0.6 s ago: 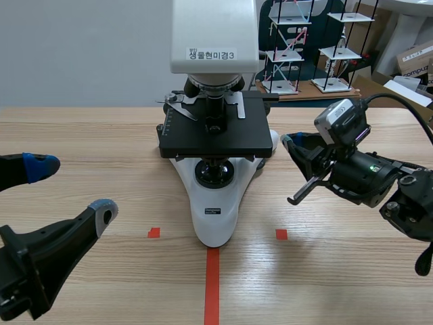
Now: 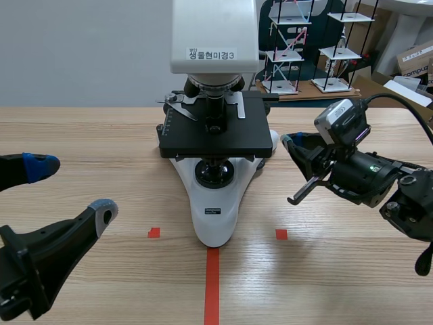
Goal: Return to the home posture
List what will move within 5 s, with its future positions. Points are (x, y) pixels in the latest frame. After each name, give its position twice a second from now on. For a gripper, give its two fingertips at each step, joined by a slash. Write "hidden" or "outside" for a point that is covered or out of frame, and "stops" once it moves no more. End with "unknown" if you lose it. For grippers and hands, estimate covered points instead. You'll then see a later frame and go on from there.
robot's right gripper: (293, 137)/(294, 137) (291, 147)/(296, 143) (298, 208)/(345, 171) (319, 261)/(374, 207) (336, 242)/(390, 191) (331, 238)/(382, 187) (331, 238)/(383, 187) (331, 236)/(383, 184) (331, 236)/(383, 184) (331, 236)/(383, 184) (331, 232)/(384, 179)

